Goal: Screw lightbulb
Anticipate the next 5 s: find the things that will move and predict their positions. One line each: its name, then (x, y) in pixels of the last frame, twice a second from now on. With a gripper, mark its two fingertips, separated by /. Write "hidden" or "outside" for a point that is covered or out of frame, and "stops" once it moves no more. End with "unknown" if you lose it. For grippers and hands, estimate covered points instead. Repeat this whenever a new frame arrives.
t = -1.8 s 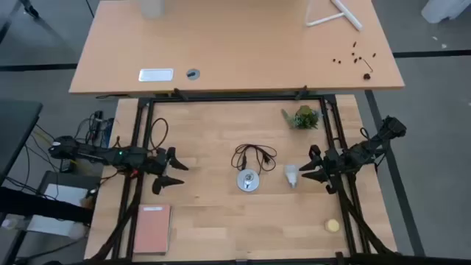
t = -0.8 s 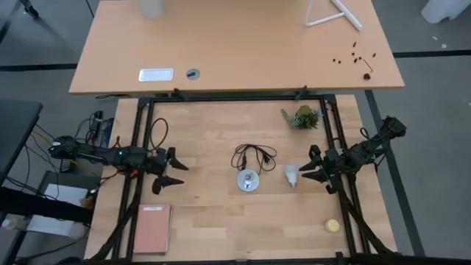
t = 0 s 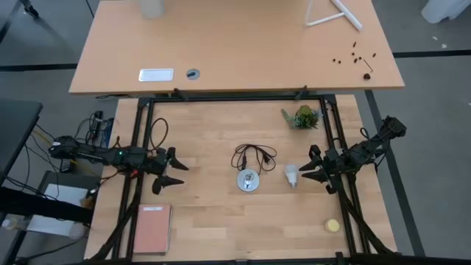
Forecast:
white lightbulb: (291, 175) (291, 175) (291, 175) (291, 175) (291, 175) (291, 175) (291, 175) hidden hidden (276, 176) (265, 179)
robot's left gripper: (188, 170)/(184, 183) (188, 170)/(184, 183) (187, 166)/(181, 179) (184, 161)/(176, 175) (184, 161)/(177, 175) (188, 154)/(184, 168) (205, 157)/(204, 172) (218, 175)/(216, 189) stops
robot's right gripper: (301, 175)/(299, 170) (301, 175)/(299, 170) (301, 175)/(299, 170) (303, 173)/(300, 168) (310, 165)/(307, 160) (297, 159)/(296, 155) (278, 168)/(279, 162) (291, 181)/(292, 169) (301, 175)/(303, 162) (280, 186)/(284, 173) (264, 191)/(270, 180)

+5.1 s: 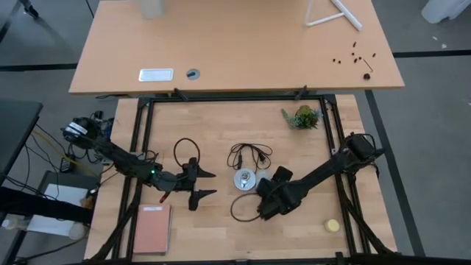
white lightbulb: (263, 180) hidden hidden hidden hidden (271, 194) (268, 190) (253, 179) (247, 177) stops
robot's left gripper: (216, 177)/(217, 191) (213, 187)/(212, 202) (209, 189)/(209, 203) (208, 188)/(209, 202) (208, 186)/(210, 199) (219, 191)/(222, 205) (229, 182)/(233, 193) (237, 175)/(241, 185) (243, 172)/(247, 184) (246, 170)/(249, 179) (247, 171)/(250, 179)
robot's right gripper: (266, 192)/(271, 181) (271, 193)/(266, 179) (271, 199)/(266, 183) (268, 205)/(265, 189) (269, 202)/(267, 187) (269, 201)/(267, 188) (267, 197)/(266, 184) (263, 181)/(262, 166) (258, 181)/(256, 167) stops

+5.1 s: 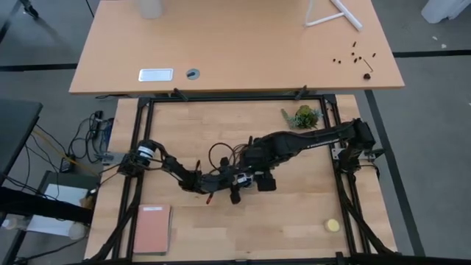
round white lamp socket with black cord: (244, 180) (252, 180) (255, 183) (255, 184) (255, 184) hidden (252, 179) hidden hidden hidden hidden
robot's left gripper: (249, 171)/(251, 179) (255, 171)/(257, 180) (258, 173)/(259, 182) (257, 175)/(259, 183) (257, 174)/(259, 183) (256, 173)/(258, 181) (253, 169)/(257, 177) (253, 171)/(256, 179) (253, 172)/(256, 180) (256, 179)/(257, 188) (256, 180)/(257, 189)
robot's right gripper: (258, 178)/(256, 164) (261, 179)/(259, 165) (267, 181)/(264, 168) (261, 185)/(258, 171) (262, 185)/(258, 172) (256, 184)/(254, 170) (250, 177)/(256, 165) (249, 179)/(253, 163) (255, 184)/(252, 163) (262, 188)/(249, 172) (261, 190)/(248, 176)

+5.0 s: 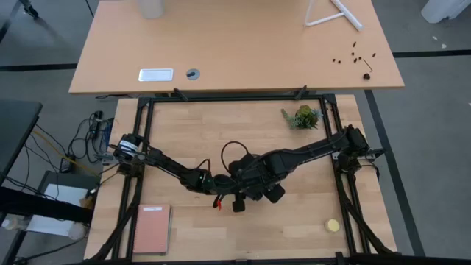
white lightbulb: hidden hidden hidden hidden hidden hidden hidden (272, 219) (257, 216) (238, 210) (226, 202)
robot's left gripper: (256, 180)/(257, 189) (253, 175)/(256, 184) (249, 170)/(253, 178) (250, 171)/(254, 179) (242, 176)/(246, 184) (242, 179)/(245, 187) (239, 180)/(242, 188) (237, 181)/(240, 189) (238, 182)/(242, 190) (237, 176)/(243, 187) (238, 169)/(243, 183)
robot's right gripper: (261, 190)/(248, 176) (257, 187)/(250, 174) (245, 182)/(246, 168) (244, 188)/(243, 167) (245, 189)/(242, 168) (250, 189)/(241, 170) (259, 185)/(253, 166) (271, 209)/(268, 191) (272, 204)/(271, 188) (270, 209)/(269, 192) (270, 213)/(269, 195)

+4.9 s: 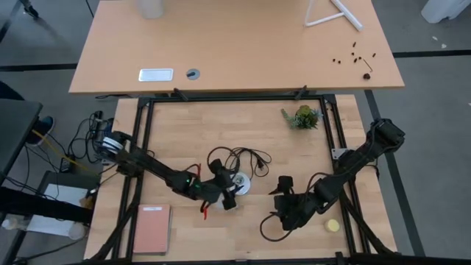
white lightbulb: (225, 203) (229, 198) (229, 198) (229, 198) (229, 198) (233, 201) (238, 204) (249, 207) (260, 211) (261, 213) (258, 214)
robot's left gripper: (239, 171)/(244, 185) (233, 189)/(236, 204) (223, 213)/(227, 226) (226, 215)/(230, 228) (223, 205)/(227, 217) (208, 187)/(212, 198) (221, 192)/(225, 204) (242, 213)/(243, 226) (244, 212)/(246, 225) (245, 211)/(247, 224) (249, 216)/(247, 229)
robot's right gripper: (270, 212)/(269, 195) (270, 218)/(268, 200) (271, 226)/(269, 209) (274, 240)/(270, 222) (267, 234)/(264, 217) (264, 232)/(260, 215) (269, 236)/(263, 220) (268, 229)/(265, 213) (273, 226)/(271, 210) (275, 227)/(277, 211) (277, 236)/(276, 219)

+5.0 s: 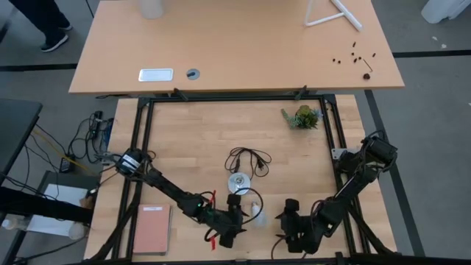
white lightbulb: (258, 214) (258, 214) (258, 214) (258, 214) (260, 214) (261, 211) (261, 207) (262, 203) (263, 202) stops
robot's left gripper: (249, 216)/(247, 229) (250, 216)/(245, 229) (258, 210)/(254, 223) (255, 205)/(251, 217) (257, 201)/(255, 214) (258, 199)/(256, 212) (258, 199)/(256, 212) (257, 199)/(255, 212) (257, 199)/(255, 211) (257, 199)/(255, 212) (260, 204)/(261, 218)
robot's right gripper: (277, 236)/(276, 219) (274, 227)/(275, 211) (275, 222)/(278, 207) (264, 226)/(267, 210) (260, 222)/(265, 206) (258, 219)/(264, 203) (260, 215)/(266, 199) (254, 208)/(261, 192) (258, 207)/(264, 193) (255, 202)/(261, 189) (259, 204)/(262, 192)

